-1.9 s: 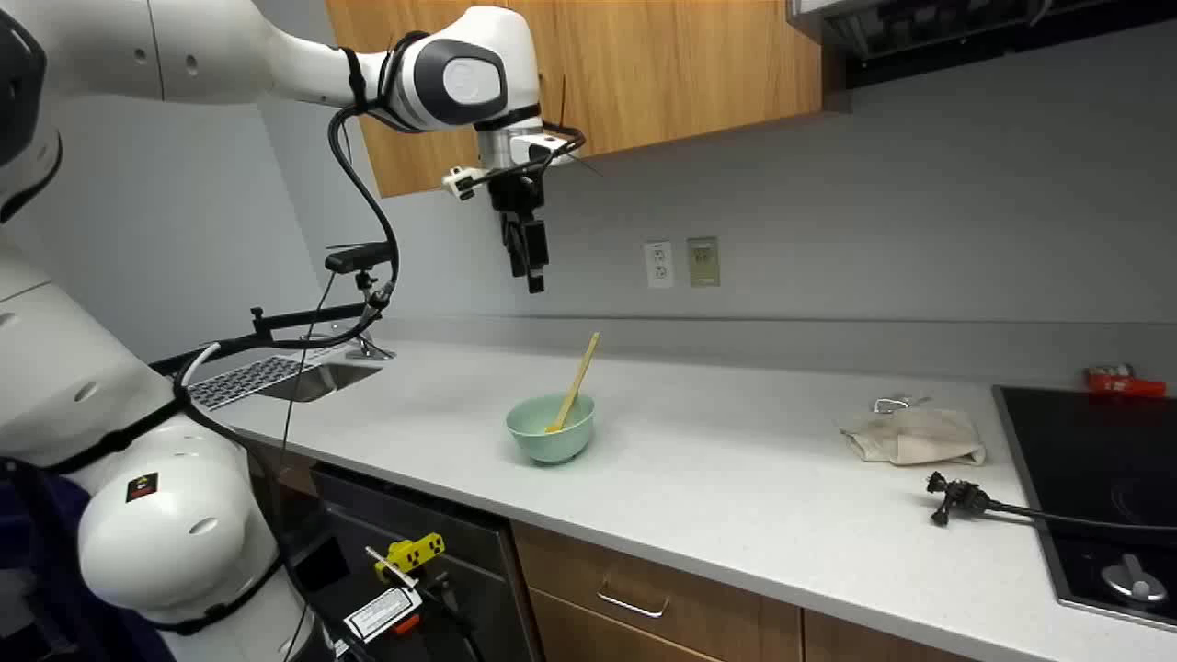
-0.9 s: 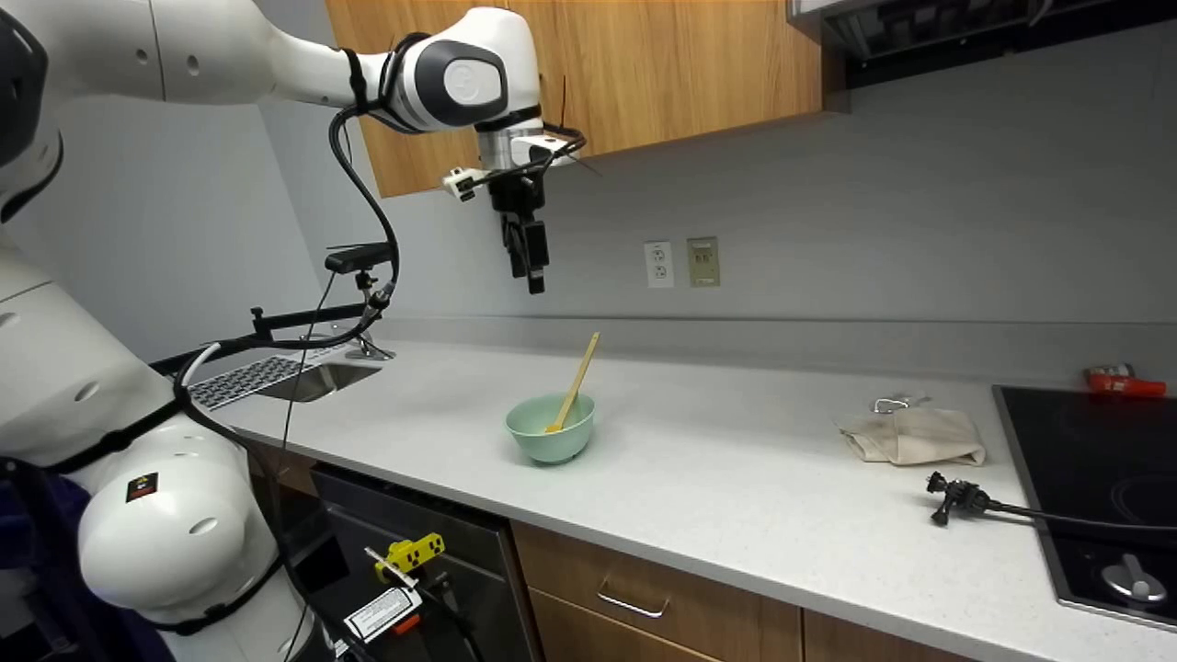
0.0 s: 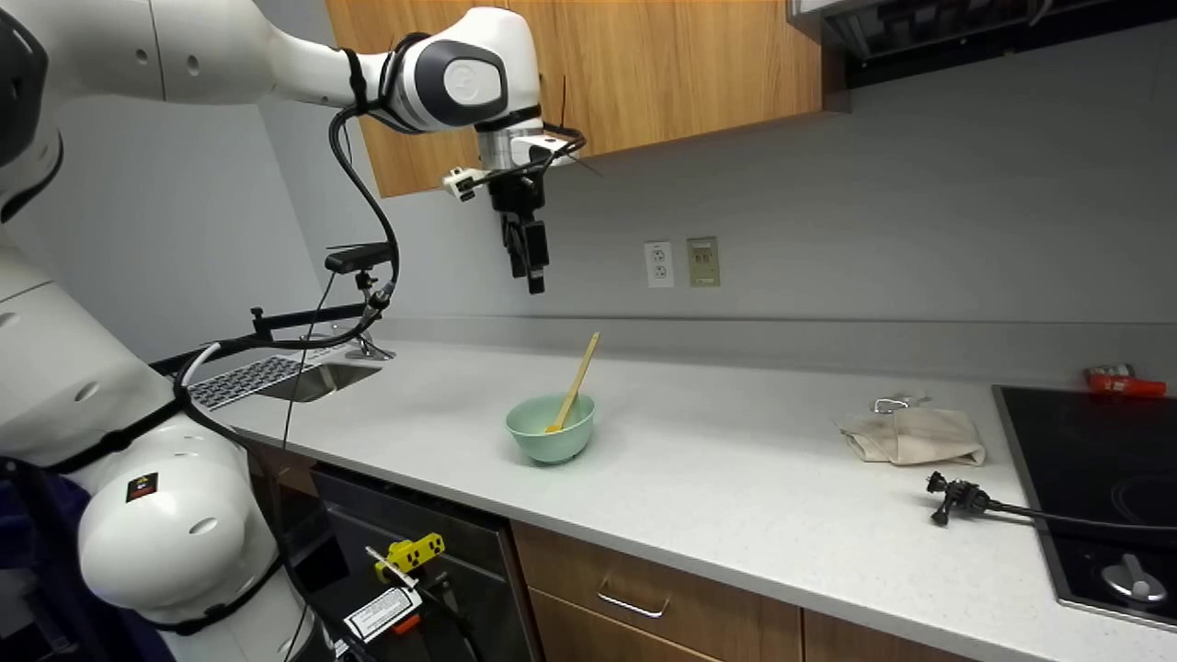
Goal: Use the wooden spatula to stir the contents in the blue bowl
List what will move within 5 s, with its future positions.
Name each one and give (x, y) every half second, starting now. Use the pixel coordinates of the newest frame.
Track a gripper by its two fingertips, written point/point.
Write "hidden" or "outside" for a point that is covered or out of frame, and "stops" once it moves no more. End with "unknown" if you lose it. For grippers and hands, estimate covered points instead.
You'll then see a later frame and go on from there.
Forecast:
gripper: (538, 292)/(523, 278) (538, 292)/(523, 278) (538, 299)/(523, 284) (540, 324)/(523, 309) (530, 338)/(502, 325) (526, 340)/(494, 329) (538, 342)/(507, 330) (562, 346)/(529, 335) (566, 343)/(532, 334) (596, 349)/(561, 346) (598, 352)/(563, 349)

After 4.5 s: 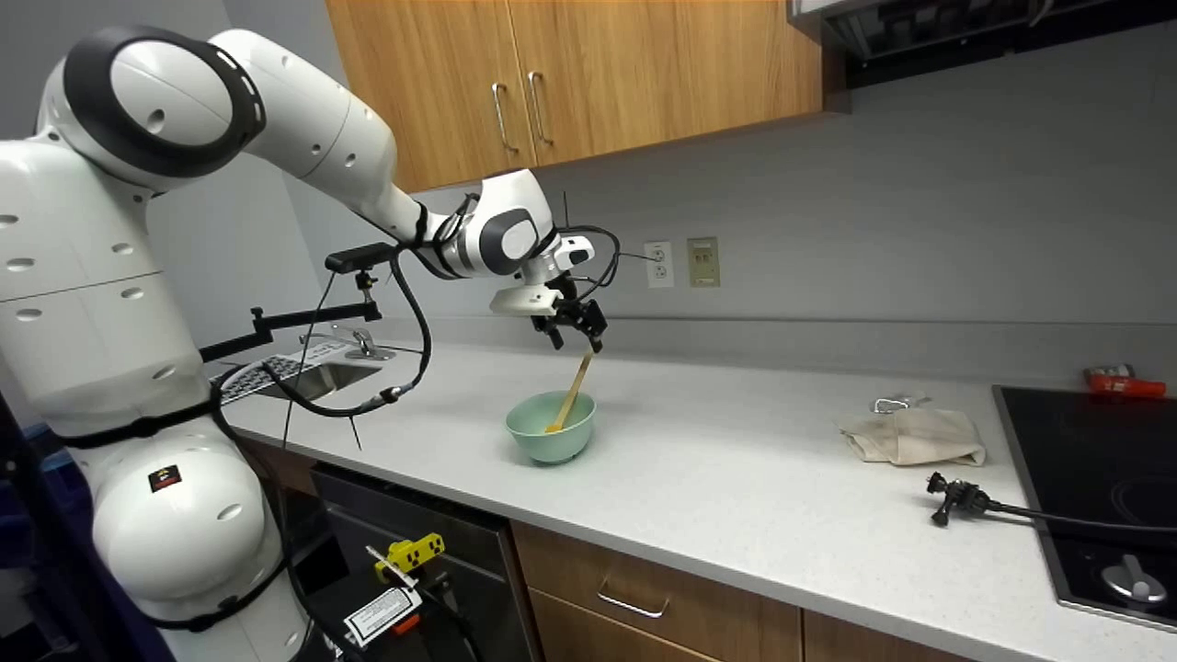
gripper: (597, 349)/(562, 347) (598, 352)/(563, 350) (596, 358)/(560, 355) (597, 353)/(561, 356) (600, 351)/(564, 354) (595, 352)/(576, 354) (591, 358)/(584, 358) (586, 346)/(579, 347) (580, 324)/(574, 325) (584, 316)/(578, 316) (587, 317)/(581, 317)

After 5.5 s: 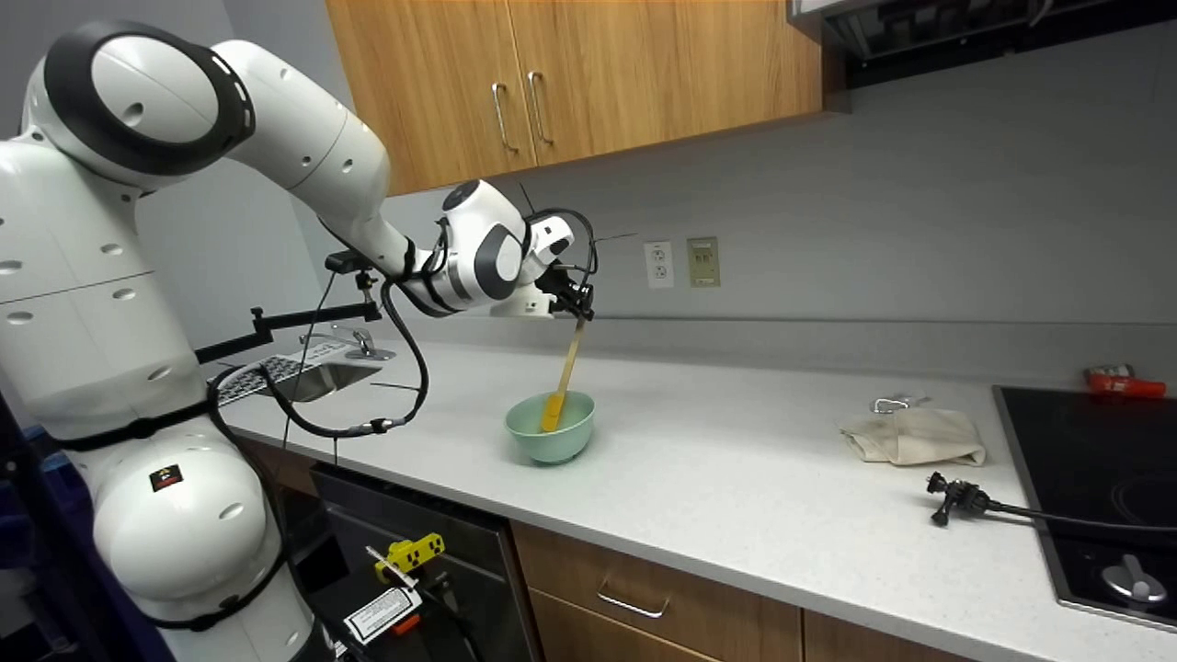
wooden spatula with yellow head: (566, 373) (556, 377) (555, 377) (556, 378) (563, 376) (570, 369) (566, 370) (566, 372) (589, 356) (595, 351) (581, 366)
gripper: (589, 316)/(583, 316) (583, 323)/(577, 322) (582, 324)/(576, 324) (582, 325)/(576, 324) (588, 324)/(582, 324) (597, 319)/(591, 318) (592, 320)/(587, 319) (586, 330)/(580, 329) (609, 304)/(603, 305) (611, 302)/(605, 303) (602, 320)/(596, 320)

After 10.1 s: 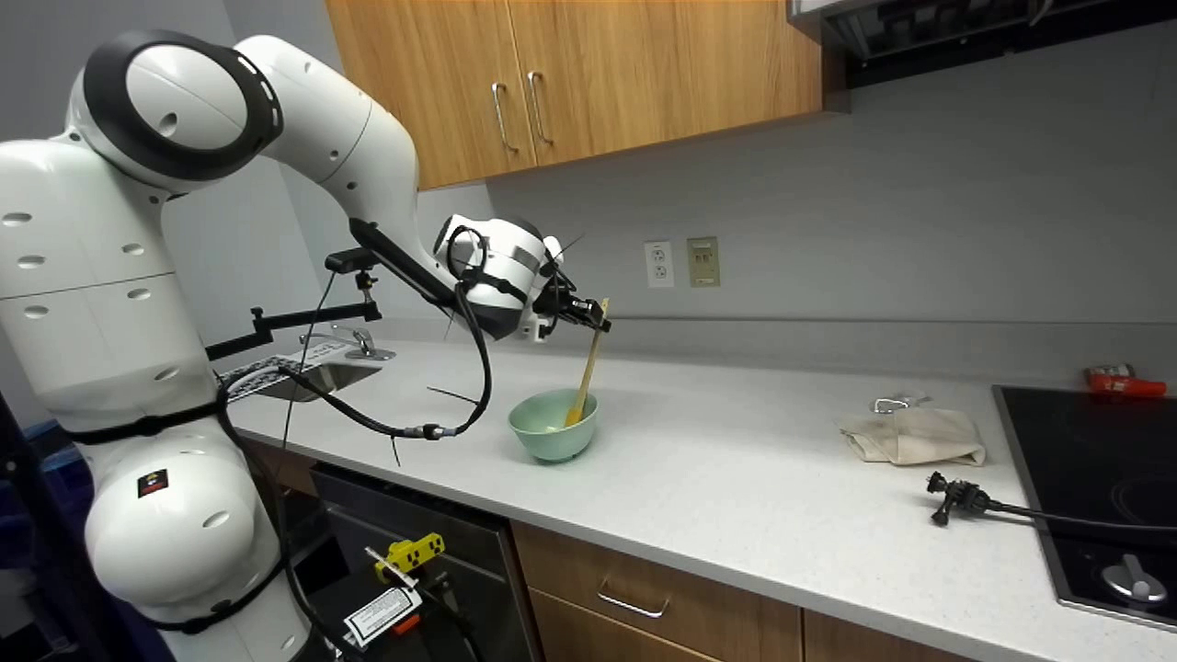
wooden spatula with yellow head: (588, 373) (583, 375) (574, 381) (566, 381) (581, 355) (581, 357) (579, 366) (579, 370) (574, 378) (579, 364) (584, 346)
gripper: (606, 328)/(601, 328) (603, 327)/(597, 328) (591, 336)/(585, 335) (584, 340)/(578, 340) (599, 306)/(593, 307) (599, 309)/(593, 309) (596, 321)/(590, 321) (599, 322)/(593, 322) (594, 336)/(588, 336) (602, 311)/(595, 311) (607, 293)/(601, 293)

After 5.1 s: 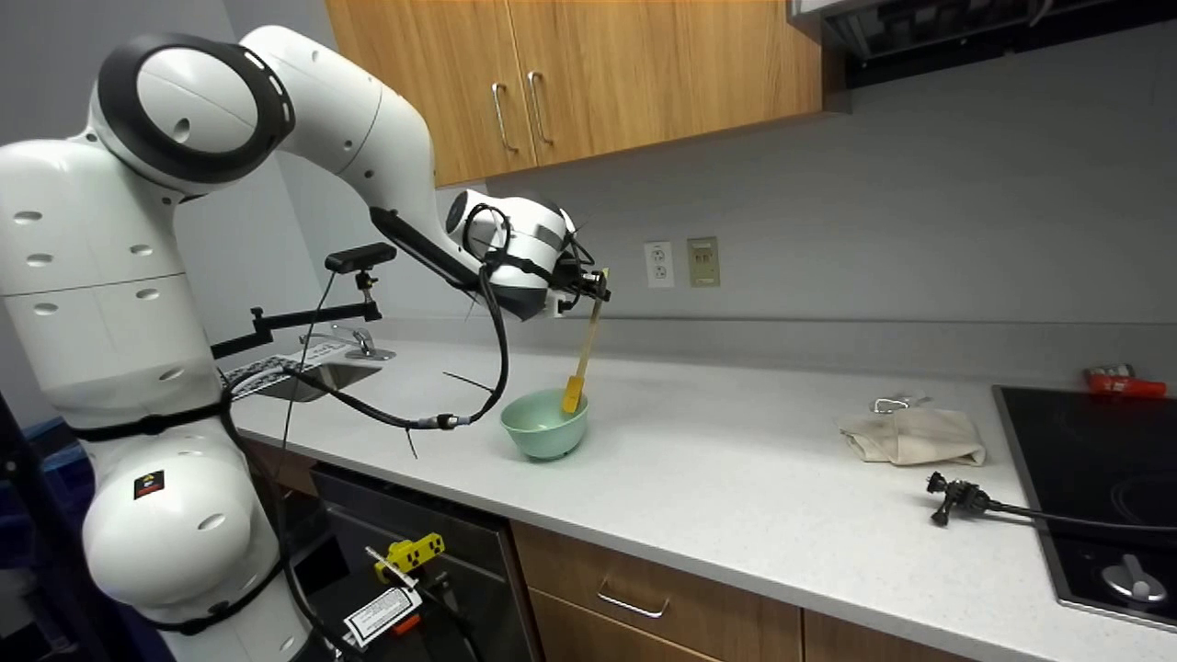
wooden spatula with yellow head: (585, 344) (579, 369) (568, 383) (571, 373) (578, 363) (577, 366) (573, 376) stops
gripper: (606, 297)/(600, 297) (599, 325)/(593, 325) (589, 350)/(584, 349) (593, 338)/(587, 337) (602, 312)/(596, 312) (599, 326)/(593, 326) (598, 334)/(590, 333) (601, 341)/(576, 337) (599, 354)/(567, 349) stops

